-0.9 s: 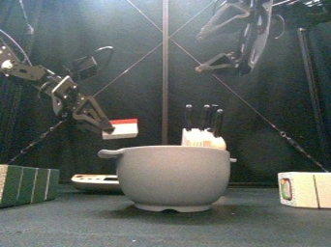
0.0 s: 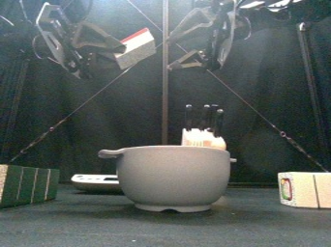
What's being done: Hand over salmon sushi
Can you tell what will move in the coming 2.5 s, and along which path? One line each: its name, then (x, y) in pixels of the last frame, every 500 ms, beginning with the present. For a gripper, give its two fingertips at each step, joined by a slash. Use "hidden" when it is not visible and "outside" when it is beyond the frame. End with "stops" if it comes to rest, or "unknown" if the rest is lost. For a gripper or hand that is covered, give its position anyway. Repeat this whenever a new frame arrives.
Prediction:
salmon sushi block: (134, 49) (136, 54) (136, 56) stops
left gripper: (126, 49)/(121, 65) (128, 57)/(123, 72) (128, 59)/(123, 74) (131, 56)/(125, 72) stops
right gripper: (167, 41)/(168, 68) (152, 41)/(155, 64) (150, 40)/(152, 63) (150, 34)/(153, 59) (150, 36)/(153, 58) (149, 45)/(153, 57)

